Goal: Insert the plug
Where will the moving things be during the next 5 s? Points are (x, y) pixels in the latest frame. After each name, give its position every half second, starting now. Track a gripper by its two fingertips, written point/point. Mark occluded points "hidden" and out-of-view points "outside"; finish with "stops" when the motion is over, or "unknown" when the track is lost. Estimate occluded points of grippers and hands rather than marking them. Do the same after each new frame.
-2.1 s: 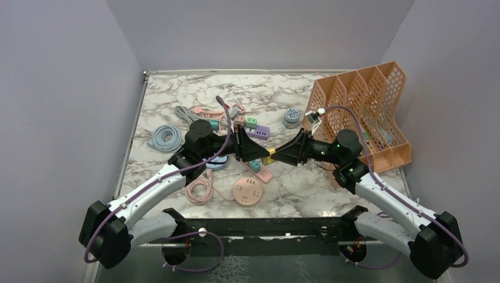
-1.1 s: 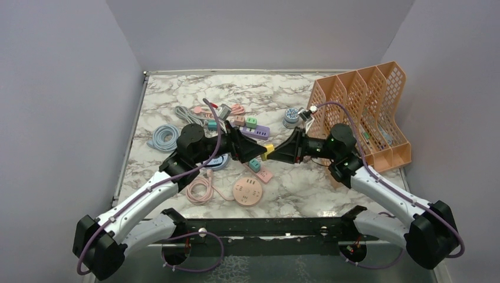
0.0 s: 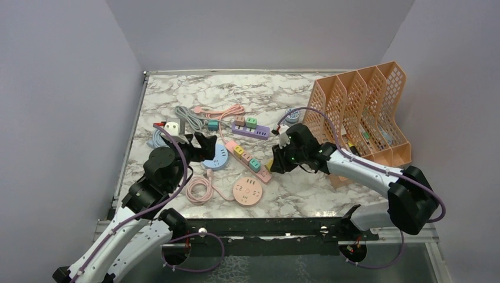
yellow plug: (271, 164) (268, 167) (265, 169) (264, 170) hidden hidden hidden (263, 172) stops
robot's left gripper: (194, 134)/(215, 135) (193, 135)/(215, 137) (194, 136)/(215, 138) (194, 136)/(215, 138) (194, 136)/(215, 138) (194, 136)/(215, 138) (195, 137)/(217, 138) (197, 137)/(218, 139) (202, 139)/(223, 141) (208, 144)/(228, 146) (212, 145)/(232, 147)
robot's right gripper: (272, 168)/(276, 166) (270, 172)/(274, 169) (267, 173)/(271, 170) (265, 173)/(269, 169) (263, 175)/(268, 172) (263, 177)/(268, 173) (259, 175)/(268, 170) (259, 158)/(274, 153) (296, 147)/(315, 148) (292, 154)/(311, 154) (292, 157)/(305, 157)

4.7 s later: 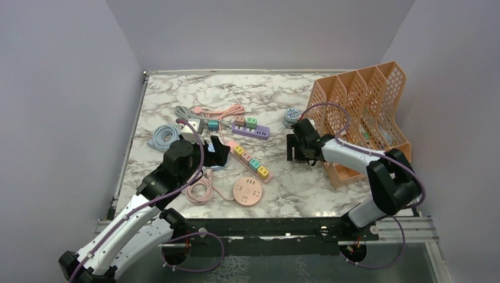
pinkish-brown plug: hidden hidden hidden (261, 151) (260, 152) (260, 153) (256, 151) (236, 145) (223, 143) (216, 144) (213, 144)
robot's left gripper: (209, 144)/(229, 147) (213, 144)/(232, 146) (220, 147)/(238, 148) (238, 147)/(254, 147) (252, 154)/(264, 153) (255, 158)/(261, 158) (255, 147)/(259, 150) (239, 138)/(242, 144) (221, 142)/(223, 147) (214, 143)/(215, 148) (210, 142)/(212, 147)
robot's right gripper: (290, 156)/(307, 156) (295, 157)/(303, 158) (279, 144)/(287, 142) (258, 156)/(261, 148) (254, 164)/(256, 155) (254, 164)/(256, 156) (256, 159)/(264, 143) (265, 156)/(276, 147) (267, 160)/(278, 153) stops

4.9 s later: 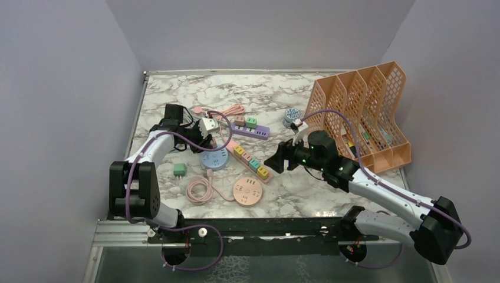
robot's left gripper: (210, 141)/(212, 146) (211, 144)/(213, 150) (214, 146)/(216, 151) (216, 148)/(217, 153) (212, 143)/(217, 156) (184, 106)/(203, 122) (187, 123)/(205, 121) (204, 129)/(218, 126) (209, 124)/(219, 123) (209, 124)/(217, 123) (206, 127)/(215, 126)

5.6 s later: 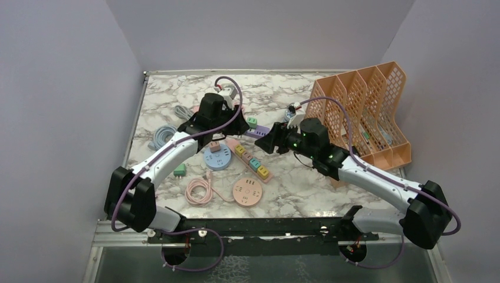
teal plug: hidden hidden (256, 123) hidden (262, 125) (263, 140) (263, 149) (260, 150) (257, 149) hidden hidden
robot's left gripper: (240, 125)/(248, 126) (252, 123)/(259, 119) (252, 124)/(257, 118) (247, 126)/(257, 117) (246, 126)/(262, 133) (258, 141)/(261, 150) (261, 147)/(261, 155) (261, 151)/(261, 156) (248, 143)/(251, 149) (227, 151)/(229, 156) (219, 155)/(221, 160)
robot's right gripper: (256, 141)/(267, 139) (253, 136)/(263, 133) (250, 125)/(260, 123) (250, 124)/(255, 122) (261, 132)/(264, 128) (265, 149)/(265, 143) (265, 154)/(264, 147) (263, 155)/(262, 149) (267, 147)/(272, 132) (272, 145)/(281, 136) (273, 147)/(283, 138)

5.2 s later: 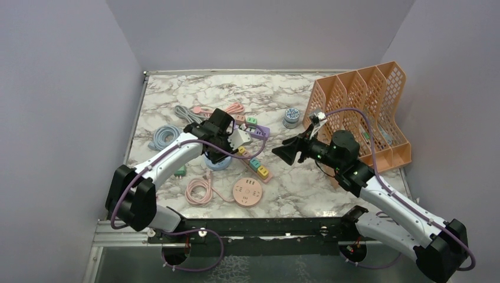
robot's left gripper: (219, 155)/(221, 160) (219, 155)/(221, 160) (219, 157)/(222, 162) (219, 157)/(221, 161) (220, 159)/(222, 163) (216, 135)/(227, 154) (178, 130)/(202, 132) (167, 166)/(187, 157) (174, 170)/(188, 162) (177, 171)/(189, 163) (178, 166)/(187, 160)

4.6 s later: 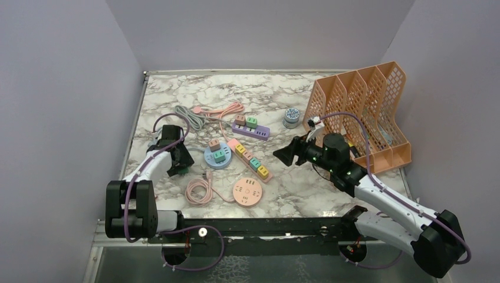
green plug: (182, 169) (184, 163) (228, 155) (271, 154) (275, 161) (276, 159) (271, 155) (265, 154) (258, 168) (250, 182) (245, 193)
robot's left gripper: (178, 171)/(189, 164) (178, 164)/(187, 158) (215, 131)/(225, 131) (268, 150)/(275, 158) (274, 154)/(279, 164) (273, 153)/(278, 163) (249, 139)/(266, 153) (200, 124)/(227, 127) (179, 132)/(205, 130) stops
robot's right gripper: (274, 152)/(284, 147) (275, 152)/(285, 148) (273, 146)/(283, 143) (272, 151)/(280, 148) (274, 157)/(283, 155) (273, 159)/(277, 158) (275, 152)/(279, 150) (263, 158)/(267, 155) (246, 181)/(249, 175) (247, 194)/(249, 188) (247, 196)/(248, 190)

